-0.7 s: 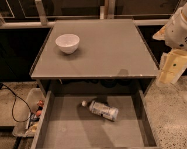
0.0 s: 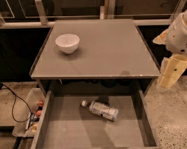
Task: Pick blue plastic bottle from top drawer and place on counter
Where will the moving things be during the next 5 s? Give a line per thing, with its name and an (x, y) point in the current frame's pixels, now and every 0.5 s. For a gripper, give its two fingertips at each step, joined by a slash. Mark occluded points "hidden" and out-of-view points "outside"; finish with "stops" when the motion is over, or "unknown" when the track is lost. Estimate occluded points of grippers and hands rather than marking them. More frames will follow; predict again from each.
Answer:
robot gripper: (153, 41)/(160, 89) (147, 60)/(154, 109) (141, 80)/(148, 129) (135, 86)/(139, 134) (129, 92)/(131, 138) (123, 97)/(122, 139) (117, 97)/(112, 135) (112, 96)/(107, 129) (109, 99)/(103, 125) (107, 103)/(103, 118) (109, 103)/(106, 117)

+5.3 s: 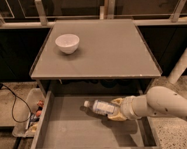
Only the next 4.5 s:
plastic bottle with blue label: (105, 108) (114, 101) (123, 88) (118, 65) (114, 46) (111, 44) (109, 48) (109, 52) stops
robot gripper: (111, 102)/(108, 117) (120, 94)/(119, 111) (129, 81)/(130, 98) (126, 58)/(126, 74) (122, 39)/(119, 54) (119, 40)/(115, 53) (117, 43)/(113, 56) (117, 46)/(113, 59) (117, 46)/(113, 59) (118, 47)/(113, 61)

